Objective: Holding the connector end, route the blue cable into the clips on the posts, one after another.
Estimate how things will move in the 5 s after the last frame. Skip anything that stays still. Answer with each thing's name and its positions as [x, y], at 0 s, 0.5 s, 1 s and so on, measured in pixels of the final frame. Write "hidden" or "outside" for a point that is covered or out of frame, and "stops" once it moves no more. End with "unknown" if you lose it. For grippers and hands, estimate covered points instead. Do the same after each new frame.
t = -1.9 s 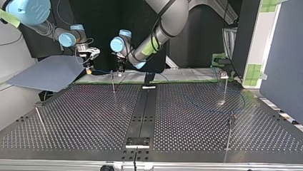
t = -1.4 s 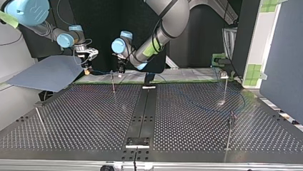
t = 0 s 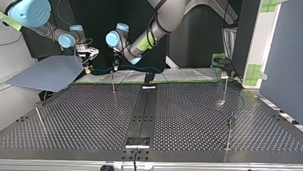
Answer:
blue cable: [182, 92] [182, 93] [182, 93] [182, 93] [182, 94] [181, 94] [180, 96] [178, 96] [178, 97] stops
robot's left gripper: [115, 68] [121, 71] [120, 70] [118, 69] [119, 73] [124, 73] [123, 77] [122, 78] [123, 81] [124, 83] [127, 85]
robot's right gripper: [90, 70] [91, 69] [91, 69] [90, 70] [91, 70] [91, 71] [90, 72] [90, 73] [89, 75] [89, 76] [85, 78]

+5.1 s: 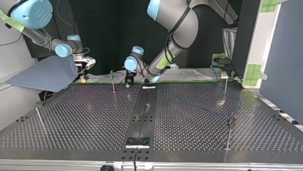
blue cable: [176, 98] [176, 98] [176, 97] [177, 95] [178, 93] stops
robot's left gripper: [127, 85] [126, 85] [124, 84] [124, 78] [119, 72] [115, 68] stops

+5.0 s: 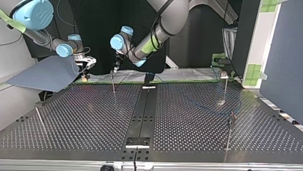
robot's left gripper: [115, 69] [116, 68] [113, 72] [113, 75] [116, 73] [121, 69] [127, 63] [135, 58] [147, 53] [157, 40] [165, 28]

